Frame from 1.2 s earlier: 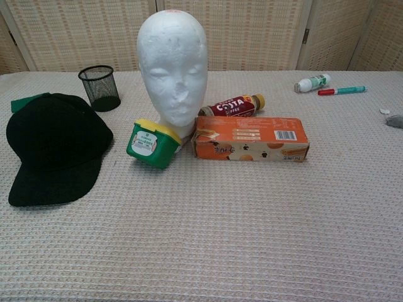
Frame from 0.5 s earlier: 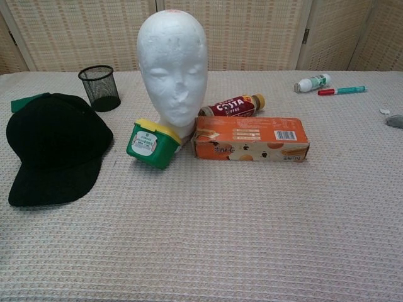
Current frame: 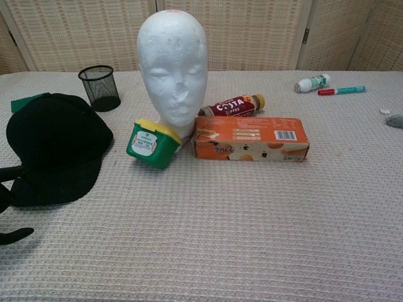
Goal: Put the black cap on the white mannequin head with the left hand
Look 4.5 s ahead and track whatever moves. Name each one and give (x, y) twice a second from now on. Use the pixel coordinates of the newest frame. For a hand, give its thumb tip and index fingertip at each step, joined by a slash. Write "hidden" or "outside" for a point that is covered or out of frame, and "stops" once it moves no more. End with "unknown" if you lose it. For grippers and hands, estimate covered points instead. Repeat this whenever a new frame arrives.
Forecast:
black baseball cap: (57, 148) (57, 148) (58, 148) (53, 131) (42, 92) (24, 74) (19, 27) hidden (173, 3) (169, 28)
left robot hand: (33, 230)/(26, 171) (43, 216)/(43, 175) (42, 205)/(45, 183) (26, 181)/(29, 163) (9, 129)/(10, 115) outside outside outside (142, 26)/(141, 11) (134, 62)/(131, 47)

